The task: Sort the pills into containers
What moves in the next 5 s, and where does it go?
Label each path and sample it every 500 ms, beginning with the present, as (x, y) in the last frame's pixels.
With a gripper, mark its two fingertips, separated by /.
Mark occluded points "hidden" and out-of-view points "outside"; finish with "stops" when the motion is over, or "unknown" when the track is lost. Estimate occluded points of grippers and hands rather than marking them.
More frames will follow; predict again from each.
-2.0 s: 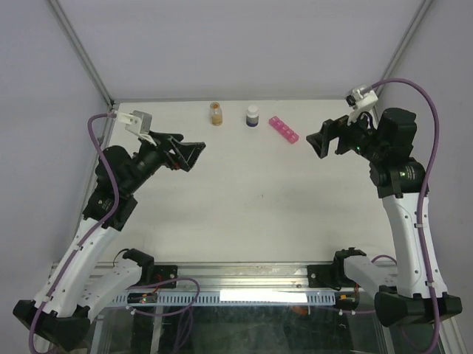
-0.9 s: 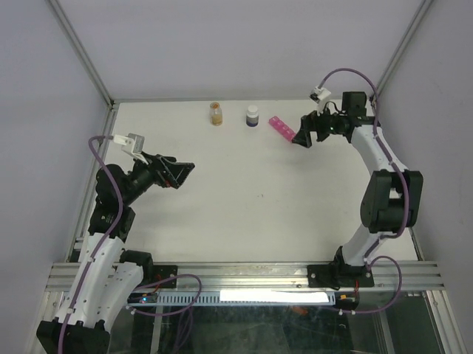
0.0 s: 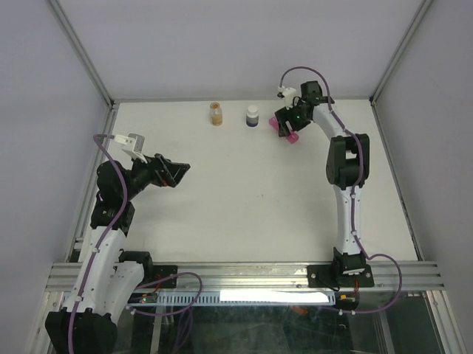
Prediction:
pink pill organizer: (284, 130) (284, 130) (284, 160) (279, 216) (280, 226) stops
robot's left gripper: (169, 160)/(188, 164) (170, 160)/(188, 165) (183, 165)/(196, 172) (237, 210)/(243, 233) (245, 219)/(253, 248) (250, 216)/(258, 238) (258, 218)/(264, 236) (261, 221)/(265, 234) (263, 224)/(266, 234) stops
robot's right gripper: (281, 135)/(293, 128) (285, 137)/(292, 133) (288, 167)/(293, 161) (288, 225)/(287, 216) (287, 236)/(282, 213) (277, 234)/(271, 211) (275, 238)/(269, 217) (272, 237)/(267, 219) (271, 234)/(268, 223) (272, 234)/(270, 223) (274, 231)/(273, 216)

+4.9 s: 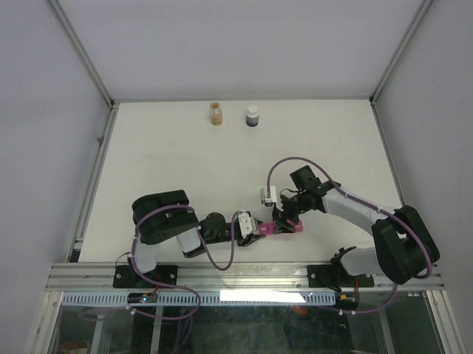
pink pill organizer: (281, 228) (279, 224) (280, 225) (279, 220) stops
clear bottle of yellow pills: (216, 114) (216, 114) (216, 114) (216, 114) (216, 114) (216, 114) (216, 114) (216, 114) (216, 116) (217, 130) (229, 154)
robot's left gripper: (263, 225)/(266, 235) (262, 222)/(265, 232) (263, 224)/(265, 234) (262, 220)/(265, 229) (255, 197)/(267, 220) (226, 148)/(245, 154) (197, 115)/(217, 108) (206, 113)/(226, 110) (210, 114)/(221, 113) (212, 128)/(223, 128) (224, 153)/(234, 156)
robot's right gripper: (274, 232)/(272, 217) (272, 221)/(274, 207) (272, 212)/(274, 204) (273, 200)/(279, 186) (272, 187)/(277, 173) (281, 180)/(288, 168) (282, 179)/(289, 167) (282, 180)/(289, 168) (282, 180)/(289, 168) (282, 185)/(286, 172) (283, 199)/(282, 176)

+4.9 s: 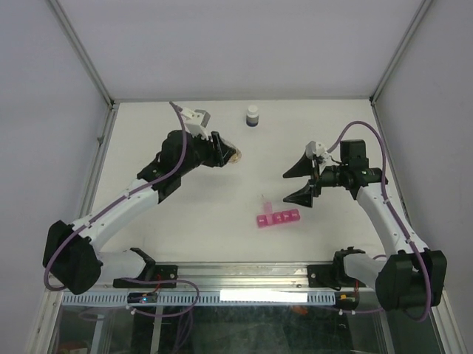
clear bottle of yellow pills: (228, 150) (230, 180) (241, 193) (250, 190) (255, 186) (258, 183) (261, 180) (264, 180) (265, 188) stops
robot's left gripper: (224, 148)/(235, 150) (225, 179)/(231, 184) (240, 189)/(245, 196) (248, 185)/(253, 191) (251, 180)/(257, 186) (258, 170)/(263, 175) (261, 171)/(267, 175) (250, 167)/(263, 177) (246, 165)/(255, 192) (258, 178)/(260, 190) (259, 180)/(261, 189)
robot's right gripper: (283, 199)/(283, 176) (280, 197)/(277, 172) (282, 204)/(278, 178) (282, 204)/(279, 179) (280, 196)/(279, 173) (273, 194)/(271, 171) (263, 188)/(264, 175) (263, 195)/(263, 181) (268, 202)/(264, 188) (268, 204)/(265, 190) (269, 205)/(264, 185)

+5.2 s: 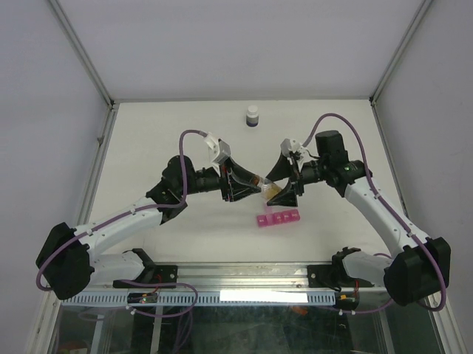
clear bottle of yellow pills: (267, 188) (269, 184) (269, 187) (270, 194) (271, 195) (271, 195) (273, 193) stops
robot's left gripper: (258, 178)/(260, 187) (259, 175)/(262, 182) (248, 171)/(256, 192) (253, 174)/(255, 202) (261, 181)/(261, 201) (264, 188)/(264, 198) (262, 182)/(266, 189) (254, 171)/(267, 186) (254, 177)/(259, 208) (265, 181)/(268, 204) (270, 186)/(271, 195)
robot's right gripper: (266, 203)/(263, 182) (260, 199)/(258, 186) (262, 202)/(260, 190) (266, 210)/(262, 196) (266, 211)/(263, 198) (267, 211)/(263, 198) (267, 208)/(265, 195) (269, 204)/(267, 191) (270, 207)/(267, 193) stops

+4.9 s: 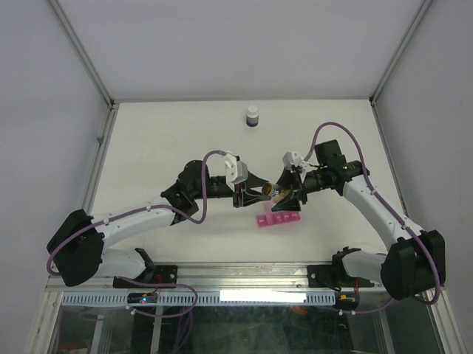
robot's left gripper: (270, 187)/(271, 195) (267, 186)/(273, 190) (258, 184)/(273, 197) (257, 174)/(263, 198) (270, 182)/(272, 197) (273, 188)/(273, 195) (272, 183)/(276, 187) (268, 182)/(279, 185) (257, 178)/(270, 197) (255, 176)/(261, 200) (255, 175)/(261, 198)

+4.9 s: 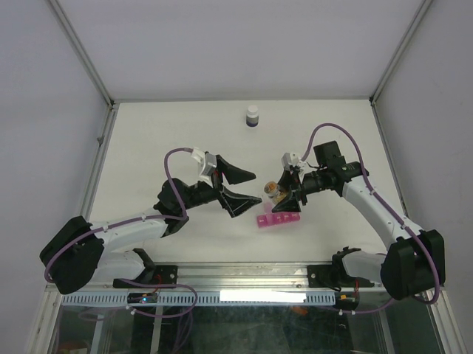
robot's left gripper: (255, 175)/(261, 198) (256, 177)/(262, 200) (260, 178)/(265, 202) (268, 179)/(271, 201) (273, 184)/(274, 198) (272, 186)/(274, 192) (269, 186)/(275, 188) (248, 176)/(260, 199) (263, 178)/(265, 202) (273, 184)/(274, 199) (274, 184)/(276, 193)

